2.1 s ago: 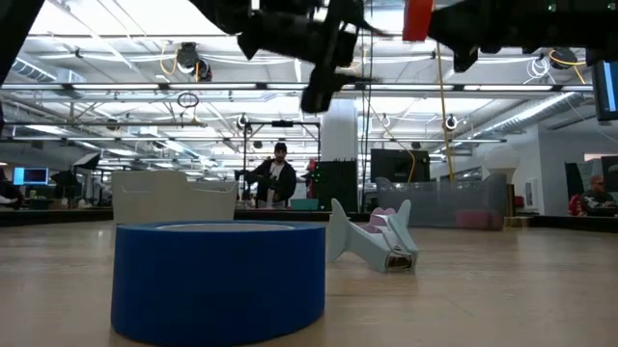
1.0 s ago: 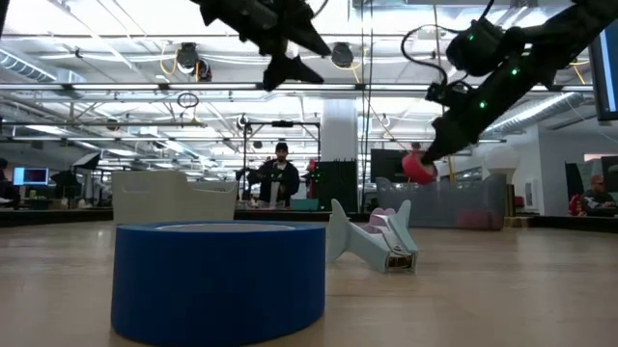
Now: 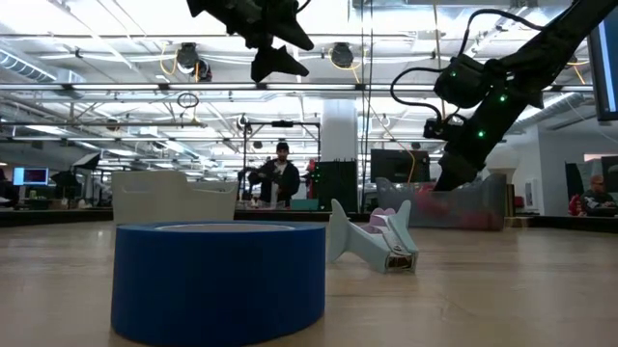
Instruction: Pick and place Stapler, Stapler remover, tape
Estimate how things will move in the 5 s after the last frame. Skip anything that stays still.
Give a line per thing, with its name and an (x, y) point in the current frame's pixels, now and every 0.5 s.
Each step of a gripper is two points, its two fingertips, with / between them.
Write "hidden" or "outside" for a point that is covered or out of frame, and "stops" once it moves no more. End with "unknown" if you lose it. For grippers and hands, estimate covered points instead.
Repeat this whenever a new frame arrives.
red tape roll: (432, 201) (432, 201) (436, 218) stops
robot's left gripper: (307, 73)/(312, 50) (307, 73)/(312, 51) (306, 72)/(309, 49) (216, 124)/(223, 111) (106, 135)/(100, 129) outside outside outside outside outside outside
robot's right gripper: (435, 195)/(436, 194) (434, 195)/(436, 194) (430, 187)/(433, 185) (407, 96)/(410, 99) (411, 56)/(414, 60) (412, 52)/(416, 57) stops

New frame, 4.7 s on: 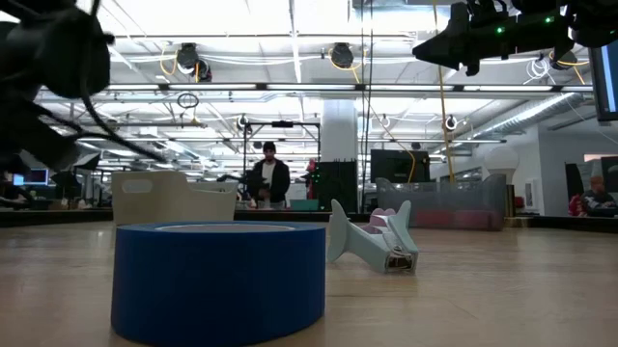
teal tape roll: hidden (71, 147) (235, 71) (298, 45) (334, 33) (342, 33) (344, 35) (345, 39) (353, 62) (383, 115) (402, 159)
robot's left gripper: outside (68, 165)/(69, 164) (235, 92)/(237, 88) (299, 62)/(300, 57) (346, 43)/(347, 38) (345, 53)/(346, 49) (345, 54)/(346, 49) (343, 60)/(346, 50) (317, 112)/(329, 89) (274, 153)/(292, 136) (274, 153)/(292, 137)
robot's right gripper: (412, 51)/(416, 56) (409, 36)/(410, 44) (389, 11)/(387, 22) (364, 4)/(360, 24) (341, 9)/(340, 34) (342, 10)/(341, 29) (342, 17)/(341, 21) (341, 20)/(341, 24) (343, 41)/(343, 44) (378, 116)/(379, 117) (399, 164)/(400, 165)

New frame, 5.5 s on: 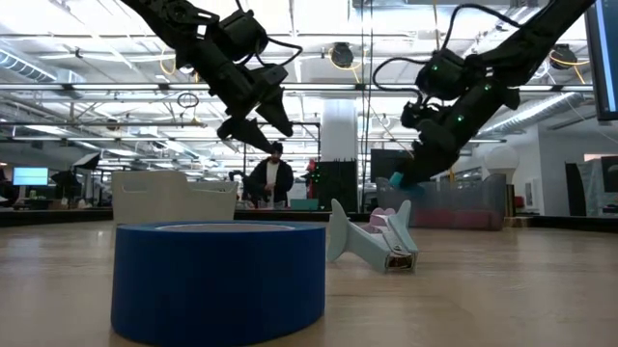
teal tape roll: (407, 187) (404, 199) (402, 209) (404, 214) stops
robot's left gripper: (275, 152)/(293, 136) (277, 150)/(295, 134) (277, 149)/(295, 135) (277, 149)/(295, 135) (281, 149)/(297, 132) (261, 158)/(272, 142) (246, 149)/(266, 122) (233, 147)/(263, 102) (242, 171)/(276, 136) (199, 179)/(241, 137) (184, 176)/(245, 118)
robot's right gripper: (400, 186)/(401, 186) (401, 201)/(402, 202) (401, 204)/(402, 205) (394, 170)/(396, 173) (408, 118)/(409, 119) (433, 99)/(433, 99) (469, 123)/(469, 124) (480, 104)/(480, 104) (471, 105)/(471, 105) (472, 109)/(472, 109) (472, 110)/(472, 111)

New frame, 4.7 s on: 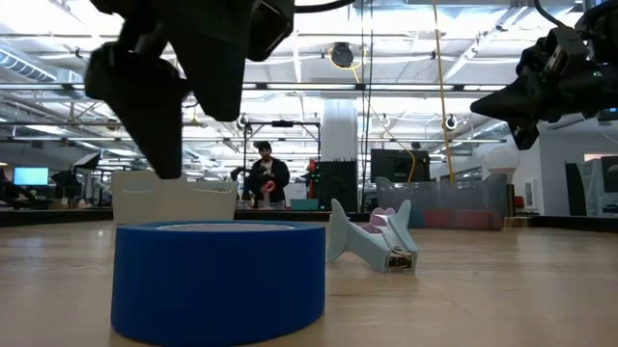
blue tape roll: (218, 281) (218, 281) (218, 281) (216, 283) (198, 271) (232, 192) (321, 63) (386, 14) (394, 11) (389, 9) (387, 9)
robot's left gripper: (176, 177)/(225, 129) (180, 207)/(243, 162) (154, 248)/(222, 218) (148, 284)/(217, 264) (149, 294)/(189, 289) (175, 269)/(182, 267) (307, 99)/(315, 92) (389, 51)/(392, 45) (393, 35)/(395, 29) (387, 37)/(389, 30) (389, 30)/(390, 23)
robot's right gripper: (472, 110)/(472, 110) (472, 110)/(472, 111) (472, 111)/(472, 111) (472, 111)/(472, 112) (472, 111)/(472, 112) (472, 111)/(472, 112) (472, 108)/(472, 109) (471, 35)/(471, 35) (436, 29)/(435, 30) (411, 3)/(404, 17) (384, 8)/(380, 21)

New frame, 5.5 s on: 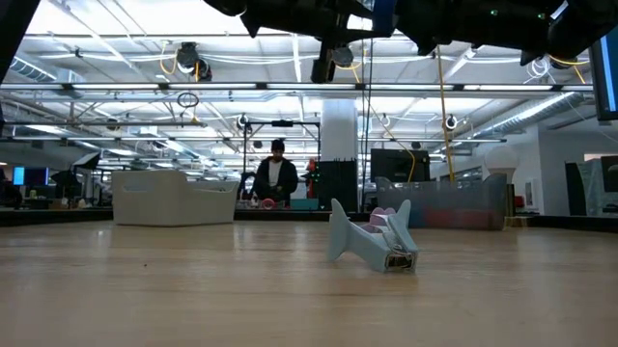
blue tape roll: (385, 9) (391, 10) (390, 35) (398, 81) (413, 131) (429, 181) (437, 202) (438, 204) stops
robot's left gripper: (386, 37)/(387, 31) (384, 41)/(387, 30) (342, 105)/(355, 75) (305, 142)/(323, 125) (303, 142)/(321, 131) (314, 111)/(329, 97) (296, 77)/(309, 63) (267, 83)/(280, 65) (248, 52)/(259, 30) (247, 40)/(258, 12) (272, 37)/outside
robot's right gripper: (384, 3)/(381, 12) (382, 11)/(381, 14) (381, 24)/(381, 27) (400, 124)/(401, 124) (426, 174)/(427, 174) (432, 196)/(432, 195) (439, 201)/(439, 201) (438, 202)/(439, 199) (437, 185)/(439, 183) (451, 156)/(454, 156) (460, 80)/(458, 91)

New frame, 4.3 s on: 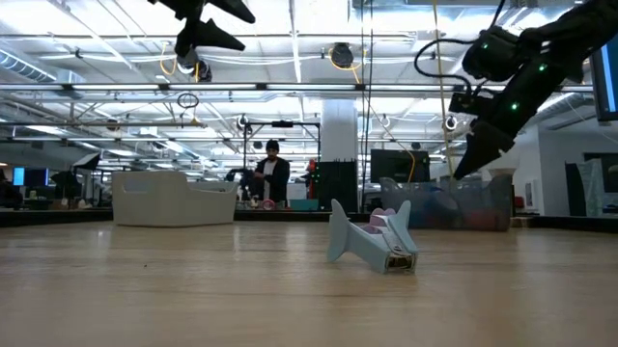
robot's left gripper: (246, 48)/(257, 23) (255, 30)/outside (321, 53)/(336, 10) (364, 103)/(380, 81) (377, 171)/(388, 160) (381, 185)/(390, 178) (387, 212)/(395, 208) (390, 220)/(395, 219) (400, 211)/(407, 208) (393, 217)/(400, 215) (394, 223)/(402, 222)
robot's right gripper: (455, 178)/(456, 176) (451, 109)/(452, 117) (477, 47)/(471, 62) (483, 42)/(477, 57) (484, 43)/(477, 58) (483, 44)/(477, 58) (485, 50)/(479, 63) stops

